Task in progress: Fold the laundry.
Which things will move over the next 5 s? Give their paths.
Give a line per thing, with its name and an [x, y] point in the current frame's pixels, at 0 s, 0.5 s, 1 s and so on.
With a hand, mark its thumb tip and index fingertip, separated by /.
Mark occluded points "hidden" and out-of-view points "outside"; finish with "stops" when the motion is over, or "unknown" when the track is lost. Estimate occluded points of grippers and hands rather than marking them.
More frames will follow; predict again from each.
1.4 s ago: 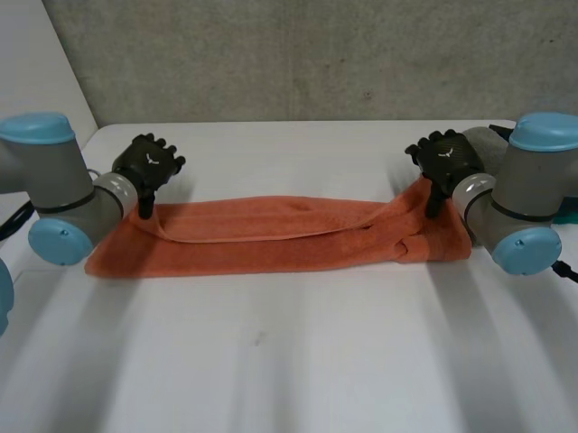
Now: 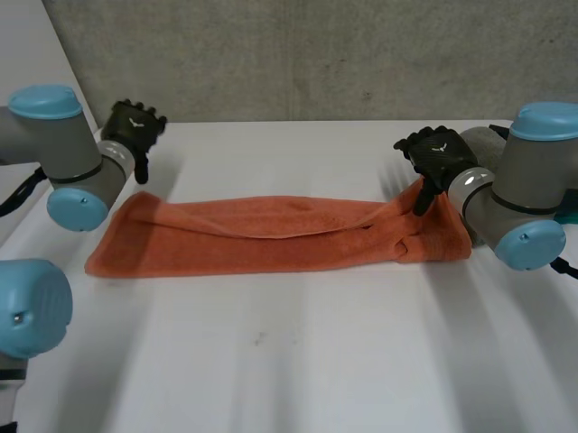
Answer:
orange towel: [282, 234] [282, 234] [282, 234] [282, 234] [282, 234] [282, 234] [282, 234] [336, 240] [318, 248] [300, 255] [302, 255]
left robot hand: [142, 180]/[164, 120] [199, 233]/[238, 181] [170, 144]/[188, 103] [173, 173]/[199, 104] [172, 188]/[195, 112] [166, 191]/[189, 115] [159, 203]/[184, 126] [158, 210]/[183, 131] [144, 200]/[167, 117] [130, 190]/[151, 104] [183, 205]/[205, 121]
right robot hand: [418, 213]/[396, 146] [415, 216]/[391, 151] [420, 212]/[395, 145] [362, 212]/[340, 146] [368, 182]/[360, 118] [394, 177]/[380, 106] [448, 258]/[434, 215] [559, 234]/[547, 211] [420, 243]/[383, 200] [281, 252]/[219, 189] [340, 267]/[306, 219]

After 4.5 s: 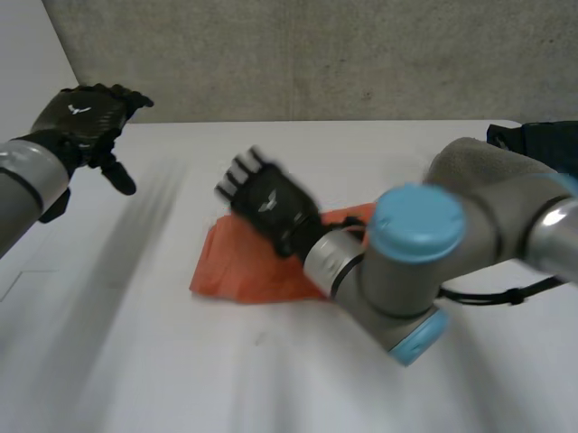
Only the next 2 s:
left robot hand: [130, 190]/[151, 104] [183, 205]/[205, 121] [237, 220]/[260, 139] [239, 200]/[261, 116] [241, 179]/[262, 92]
right robot hand: [281, 252]/[219, 189] [340, 267]/[306, 219] [399, 281]/[393, 249] [374, 251]/[366, 192] [348, 220]/[339, 136]

